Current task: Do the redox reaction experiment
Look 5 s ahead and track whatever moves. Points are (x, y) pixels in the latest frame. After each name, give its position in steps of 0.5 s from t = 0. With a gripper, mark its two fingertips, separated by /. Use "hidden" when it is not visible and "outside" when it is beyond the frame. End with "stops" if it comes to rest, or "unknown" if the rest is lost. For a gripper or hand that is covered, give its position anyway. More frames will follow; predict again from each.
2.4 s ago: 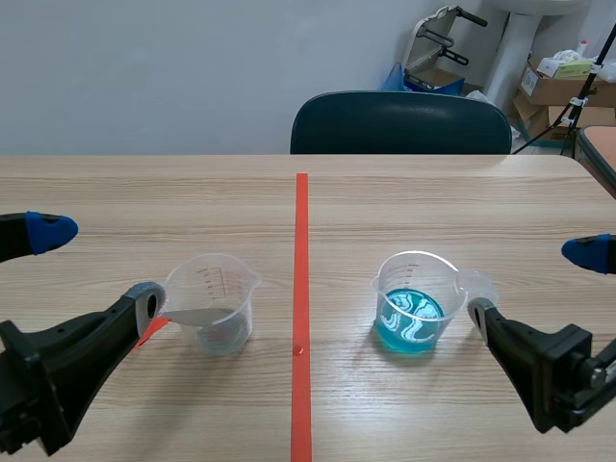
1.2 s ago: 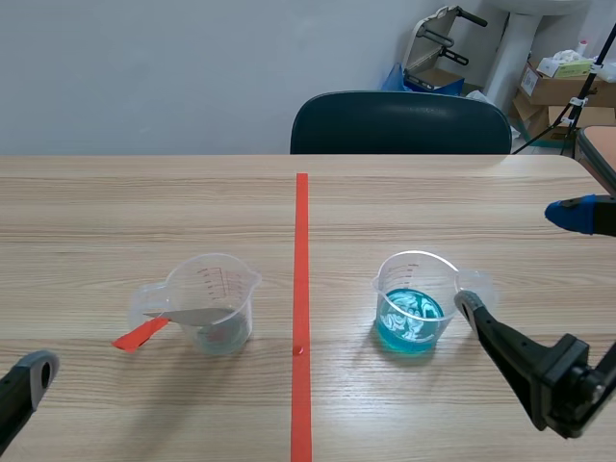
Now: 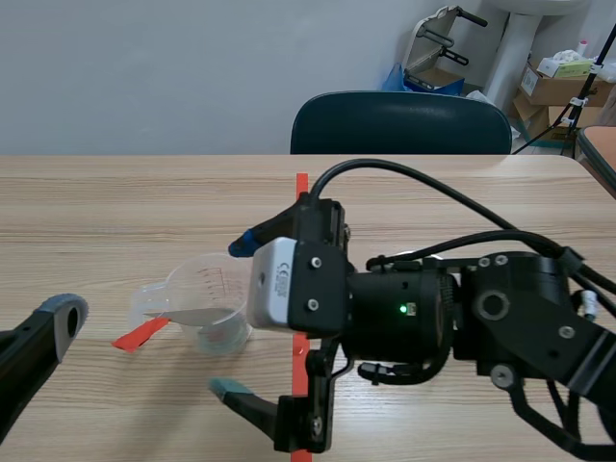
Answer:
metal strip with red tape tab: (191, 326) (191, 326) (191, 322) (194, 314) (201, 290) (209, 264) (199, 208) (201, 200) (196, 202) stops
robot's right gripper: (220, 374)/(241, 253) (134, 359)/(156, 236) (137, 329)/(155, 238) (146, 283)/(146, 281) (191, 232)/(192, 230) (184, 201)/(184, 199) (169, 123)/(170, 121) (168, 103)/(170, 102) (166, 100)/(167, 98) stops

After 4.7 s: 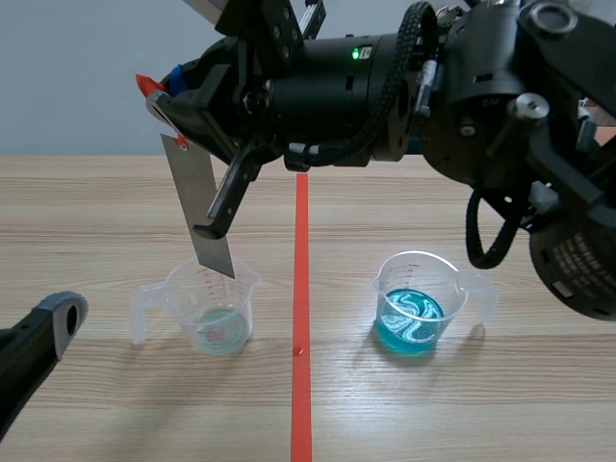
metal strip with red tape tab: (195, 198) (195, 199) (195, 199) (195, 199) (195, 199) (198, 198) (206, 193) (301, 185) (407, 185) (437, 186) (449, 187)
robot's right gripper: (164, 98)/(166, 96) (164, 98)/(166, 96) (164, 98)/(166, 96) (164, 98)/(166, 96) (164, 98)/(165, 96) (164, 98)/(165, 96) (187, 85)/(188, 84) (292, 78)/(293, 76) (427, 87)/(428, 85) (484, 88)/(485, 86) (484, 83)/(485, 81)

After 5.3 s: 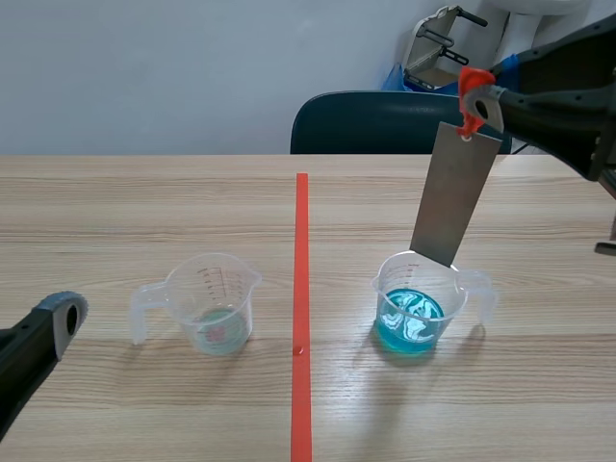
robot's left gripper: outside/(65, 295) outside/(65, 295) outside/(65, 295) outside/(65, 295) outside/(65, 295) outside/(65, 295) outside/(65, 295) outside/(66, 296) (103, 241)/(167, 274) (287, 249)/(287, 249) (371, 256)/(371, 256)

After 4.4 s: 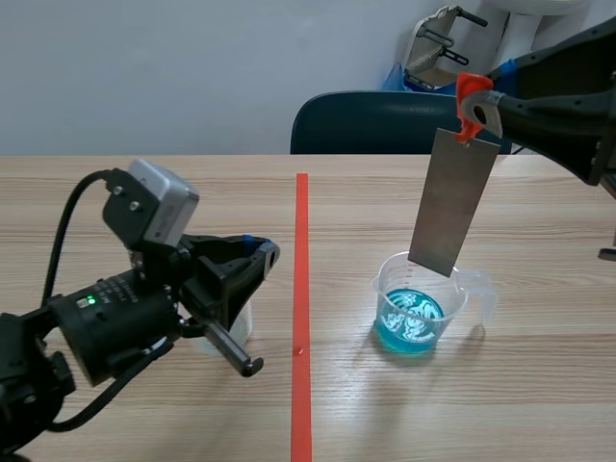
robot's left gripper: (269, 251)/(269, 251) (363, 256)/(363, 256) (376, 252)/(376, 252) (376, 254)/(376, 254) (351, 290)/(351, 290) (336, 340)/(336, 340) (293, 296)/(370, 369) (285, 290)/(364, 360) stops

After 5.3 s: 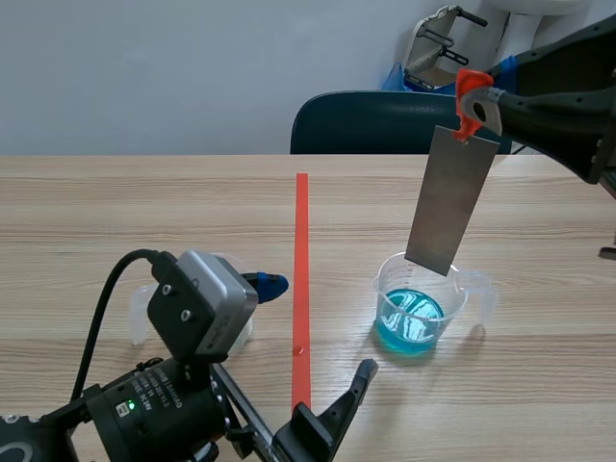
metal strip with red tape tab: (451, 193) (451, 193) (451, 193) (452, 194) (449, 216) (445, 243) (441, 262) (435, 271) (430, 280) stops
robot's right gripper: (480, 91)/(481, 89) (480, 91)/(481, 89) (480, 91)/(481, 89) (480, 93)/(481, 91) (480, 94)/(481, 92) (466, 152)/(466, 150) (458, 213)/(459, 211) (452, 225)/(452, 223) stops

